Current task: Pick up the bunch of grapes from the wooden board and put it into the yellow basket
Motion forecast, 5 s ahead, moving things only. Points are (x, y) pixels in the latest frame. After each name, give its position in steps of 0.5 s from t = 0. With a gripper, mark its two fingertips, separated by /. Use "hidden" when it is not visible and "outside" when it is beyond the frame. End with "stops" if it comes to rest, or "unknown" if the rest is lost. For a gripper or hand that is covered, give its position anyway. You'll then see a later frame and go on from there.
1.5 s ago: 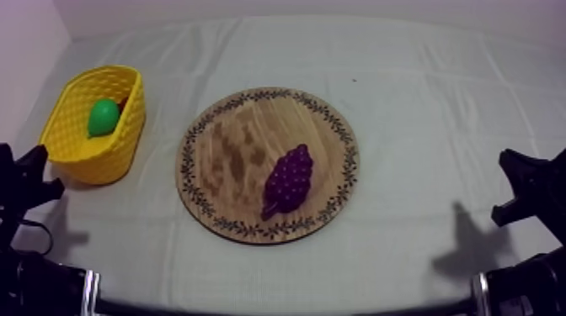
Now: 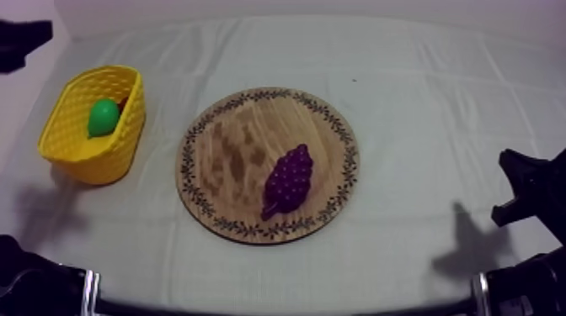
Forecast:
purple bunch of grapes: (288, 182) (288, 182) (288, 182) (288, 182) (288, 182) (288, 182) (288, 182) (288, 182) (278, 178) (266, 173) (180, 128)
robot's left gripper: (51, 41)/(51, 41) (148, 11)/(148, 11) (227, 79)/(227, 79) (230, 99)/(269, 119) (220, 124)/(284, 156) (239, 151)/(301, 183) (258, 160)/(313, 187) (264, 168)/(314, 194) (270, 165)/(308, 184) (258, 157)/(294, 177) (185, 119)/(219, 142)

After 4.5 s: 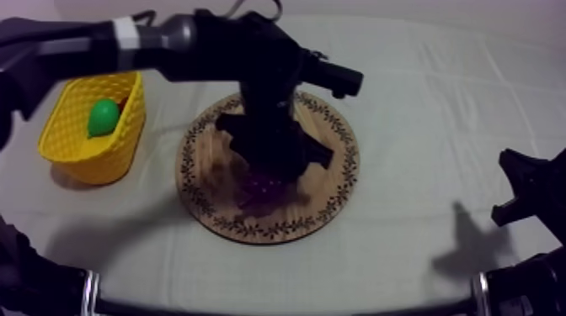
purple bunch of grapes: (266, 173) (180, 128) (114, 64) (96, 55) (90, 79) (85, 102) (95, 141) (99, 139) stops
robot's left gripper: (258, 157)/(294, 177) (185, 119)/(219, 142) (108, 47)/(143, 61) (88, 60)/(122, 67) (85, 89)/(116, 93) (73, 88)/(108, 92) (52, 67)/(91, 62) (19, 35)/(26, 31) (10, 84)/(10, 84) (37, 142)/(38, 142) (36, 144)/(36, 144)

